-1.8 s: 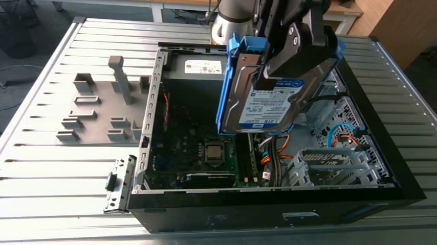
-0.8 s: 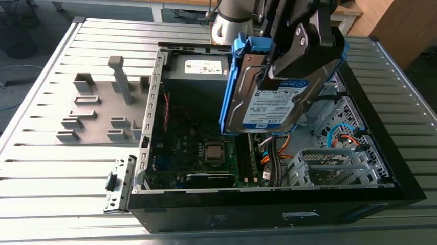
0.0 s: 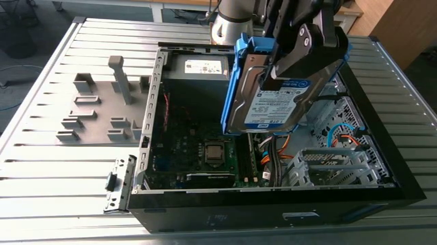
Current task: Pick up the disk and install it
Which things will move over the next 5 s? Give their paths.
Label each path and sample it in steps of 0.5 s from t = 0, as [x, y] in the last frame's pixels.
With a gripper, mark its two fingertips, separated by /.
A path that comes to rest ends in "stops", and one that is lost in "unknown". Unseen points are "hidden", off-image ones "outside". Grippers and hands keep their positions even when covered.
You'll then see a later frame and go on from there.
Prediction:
hard disk in blue caddy: [278, 89] [279, 89] [280, 89] [282, 89] [283, 89] [285, 89] [286, 90] [288, 90] [291, 90] stops
gripper: [264, 69]/[268, 86] [265, 69]/[269, 86] [266, 69]/[270, 86] [268, 69]/[272, 86] [270, 69]/[274, 86] [271, 69]/[275, 86] [272, 69]/[277, 86] [274, 69]/[279, 86] [276, 69]/[281, 87] [278, 70]/[283, 87] [280, 70]/[285, 87]

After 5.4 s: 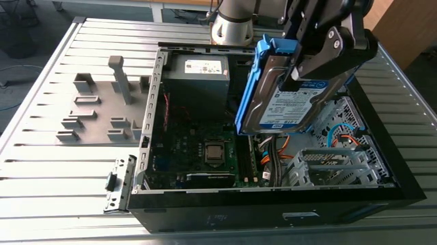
hard disk in blue caddy: [295, 90] [297, 90] [299, 90] [301, 90] [303, 90] [304, 90] [306, 90] [308, 90] [310, 91] stops
gripper: [282, 70]/[287, 87] [283, 70]/[289, 87] [286, 70]/[291, 87] [288, 70]/[293, 87] [290, 70]/[295, 87] [291, 70]/[297, 87] [293, 70]/[299, 87] [295, 70]/[301, 87] [297, 70]/[302, 87] [298, 70]/[304, 87] [300, 70]/[306, 87]

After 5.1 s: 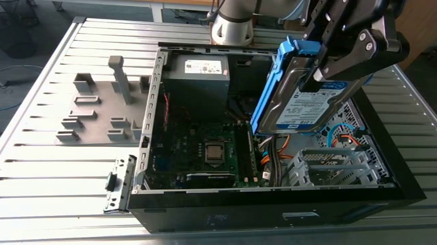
hard disk in blue caddy: [313, 91] [315, 91] [317, 91] [319, 92] [321, 93] [322, 95] [323, 96] [324, 98] [326, 101] [329, 103] [334, 105]
gripper: [300, 70]/[306, 87] [302, 71]/[308, 88] [304, 71]/[311, 88] [307, 71]/[314, 88] [309, 72]/[315, 90] [310, 75]/[316, 92] [311, 77]/[318, 95] [312, 80]/[319, 98] [313, 82]/[320, 100] [318, 83]/[326, 101] [322, 85]/[330, 104]

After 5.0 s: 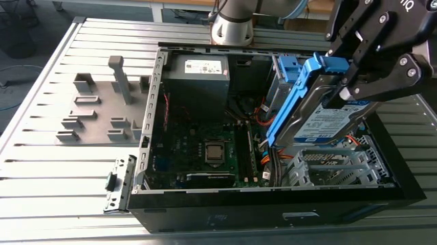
hard disk in blue caddy: [334, 105] [340, 108] [346, 110] [354, 114] [360, 117] [367, 121] [372, 124] [377, 127] stops
gripper: [322, 85]/[330, 104] [328, 88]/[335, 107] [339, 91]/[347, 109] [345, 95]/[354, 114] [352, 99]/[360, 117] [359, 101]/[368, 119] [365, 105]/[374, 124] [370, 108]/[379, 126] stops

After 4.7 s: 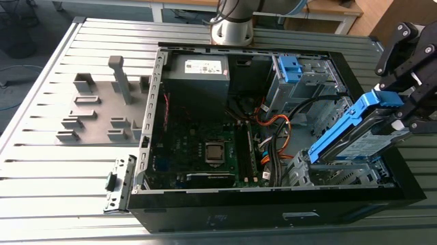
hard disk in blue caddy: [377, 130] [376, 128] [375, 127] [374, 128] [373, 129] [372, 130] [370, 131] [368, 133] [366, 135] [363, 137] [361, 139]
gripper: [369, 111]/[378, 129] [368, 109]/[377, 126] [368, 109]/[376, 127] [368, 109]/[376, 127] [367, 110]/[375, 128] [366, 112]/[374, 130] [363, 115]/[371, 132] [361, 117]/[369, 134] [357, 121]/[365, 138] [354, 124]/[361, 141] [351, 127]/[358, 143]

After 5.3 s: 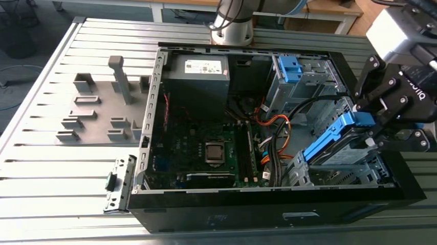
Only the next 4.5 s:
hard disk in blue caddy: [359, 140] [357, 141] [353, 145] [332, 160] [324, 167] stops
gripper: [350, 129]/[357, 145] [349, 130]/[355, 146] [348, 130]/[355, 146] [348, 128]/[356, 148] [350, 134]/[353, 143] [351, 138]/[352, 138] [351, 138]/[351, 138] [354, 141]/[354, 141] [362, 142]/[362, 143] [373, 143]/[373, 143]

